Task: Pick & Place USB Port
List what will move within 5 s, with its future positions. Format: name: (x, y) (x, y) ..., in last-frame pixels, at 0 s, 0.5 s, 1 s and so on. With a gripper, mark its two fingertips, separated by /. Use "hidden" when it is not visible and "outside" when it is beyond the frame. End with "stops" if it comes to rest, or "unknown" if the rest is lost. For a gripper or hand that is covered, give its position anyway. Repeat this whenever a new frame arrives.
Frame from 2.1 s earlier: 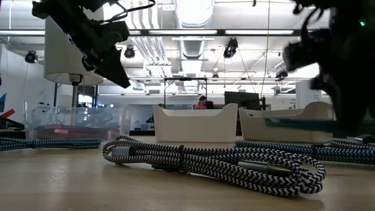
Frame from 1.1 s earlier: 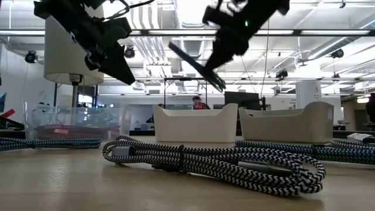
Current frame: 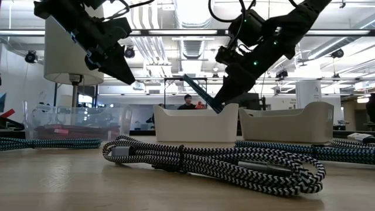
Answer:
robot's left gripper: (130, 81)/(132, 80) (130, 81)/(132, 80) (130, 81)/(133, 80) (138, 58)/(139, 55) (89, 68)/(88, 64) (46, 102)/(45, 98) (34, 130)/(32, 127) (58, 96)/(56, 89) (42, 112)/(38, 112) (33, 132)/(25, 137) (32, 147)/(28, 148)
robot's right gripper: (211, 105)/(211, 105) (212, 107)/(212, 107) (208, 101)/(208, 101) (207, 89)/(207, 89) (208, 80)/(207, 81) (208, 88)/(208, 89) stops

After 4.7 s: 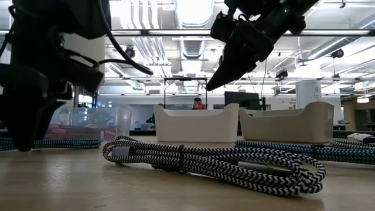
teal braided USB cable: (42, 144) (47, 141) (114, 105) (178, 83) (198, 101) hidden hidden hidden hidden hidden hidden
white plastic bin: (196, 125) (196, 125) (196, 125) (196, 125) (196, 125) (193, 125) (190, 125) (187, 125) stops
robot's left gripper: (35, 143)/(25, 148) (38, 143)/(37, 144) (123, 69)/(122, 69) (173, 86)/(173, 86) (196, 102)/(196, 102) (178, 126)/(178, 128) (187, 124)/(185, 127) (190, 97)/(189, 101) (183, 53)/(183, 54) (172, 36)/(170, 35) (155, 57)/(152, 58)
robot's right gripper: (208, 88)/(208, 89) (207, 88)/(207, 88) (227, 94)/(226, 94) (268, 97)/(265, 98) (289, 115)/(286, 116) (288, 119)/(285, 120) (272, 107)/(269, 108) (290, 120)/(287, 122) (303, 126)/(300, 128) (339, 145)/(333, 147) (318, 144)/(314, 145)

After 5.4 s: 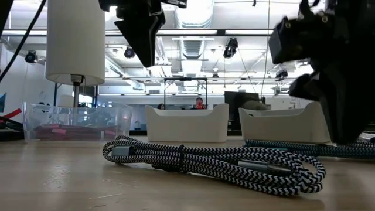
teal braided USB cable: (315, 149) (315, 149) (315, 149) (314, 149) (314, 148) (248, 101) (194, 72) (185, 95) (182, 116) hidden hidden
robot's left gripper: (149, 64)/(147, 66) (149, 64)/(147, 65) (151, 64)/(149, 65) (153, 63)/(151, 64) (152, 62)/(149, 63) (144, 51)/(141, 53) (139, 38)/(137, 39) (144, 41)/(145, 39) (139, 66)/(140, 64) (138, 68)/(139, 65) (147, 65)/(149, 61)
robot's right gripper: (345, 141)/(339, 141) (313, 115)/(308, 115) (324, 129)/(317, 129) (321, 150)/(309, 147) (317, 155)/(316, 154) (237, 78)/(236, 78) (192, 75)/(192, 75) (183, 97)/(183, 97) (181, 128)/(181, 128) (181, 116)/(182, 114) (196, 57)/(195, 58)

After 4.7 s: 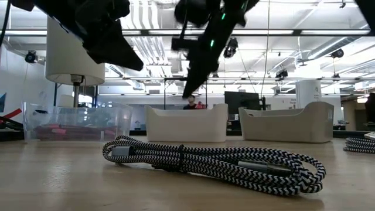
black-and-white braided USB cable: (370, 145) (370, 145) (370, 145) (370, 145) (370, 145) (368, 145) (368, 145) (341, 121) (295, 81) (277, 84) (280, 111)
robot's left gripper: (140, 67)/(141, 64) (148, 71)/(150, 67) (149, 79)/(151, 76) (155, 70)/(158, 66) (175, 39)/(178, 36) (175, 41)/(178, 39) (174, 43)/(178, 40) stops
robot's right gripper: (185, 96)/(185, 95) (214, 49)/(213, 52) (289, 82)/(288, 86) (365, 107)/(365, 113) outside outside outside outside (298, 72)/(298, 72) (271, 81)/(271, 81) (279, 116)/(279, 116)

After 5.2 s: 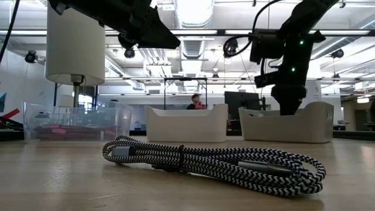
black-and-white braided USB cable: (214, 165) (214, 165) (214, 165) (214, 165) (214, 165) (214, 165) (214, 165) (213, 163) (204, 156) (196, 149) (222, 107)
robot's left gripper: (173, 46)/(177, 43) (172, 49)/(176, 46) (172, 49)/(176, 47) (173, 49)/(176, 47) (177, 47)/(179, 43) (184, 36)/(186, 32) (180, 41)/(183, 35) (179, 43)/(181, 38) (177, 47)/(179, 42) stops
robot's right gripper: (283, 125)/(283, 125) (286, 132)/(286, 132) (283, 126)/(283, 125) (266, 82)/(267, 84) (264, 75)/(265, 78) (249, 64)/(248, 68) (240, 74)/(236, 82) (188, 110)/(190, 111) (179, 146)/(182, 144) (193, 161)/(192, 158) (224, 114)/(224, 114)

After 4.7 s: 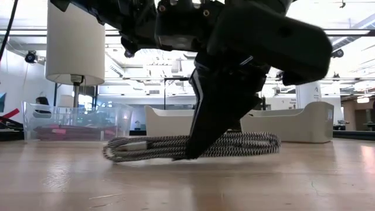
black-and-white braided USB cable: (192, 147) (243, 81) (274, 80) (277, 101) (280, 117) hidden hidden hidden hidden hidden hidden
robot's left gripper: (176, 47)/(178, 41) (174, 47)/(176, 42) (174, 48)/(176, 42) (174, 48)/(176, 43) (173, 48)/(176, 43) (173, 48)/(175, 43) (174, 48)/(176, 43) (154, 50)/(156, 45) (2, 71)/outside outside outside
robot's right gripper: (195, 149)/(195, 148) (238, 85)/(238, 85) (267, 82)/(267, 81) (275, 109)/(276, 109) (276, 121)/(276, 121) (280, 126)/(282, 125) (276, 122)/(278, 122) (261, 88)/(263, 88) (231, 75)/(232, 76) (232, 99)/(233, 99) (233, 98)/(233, 99)

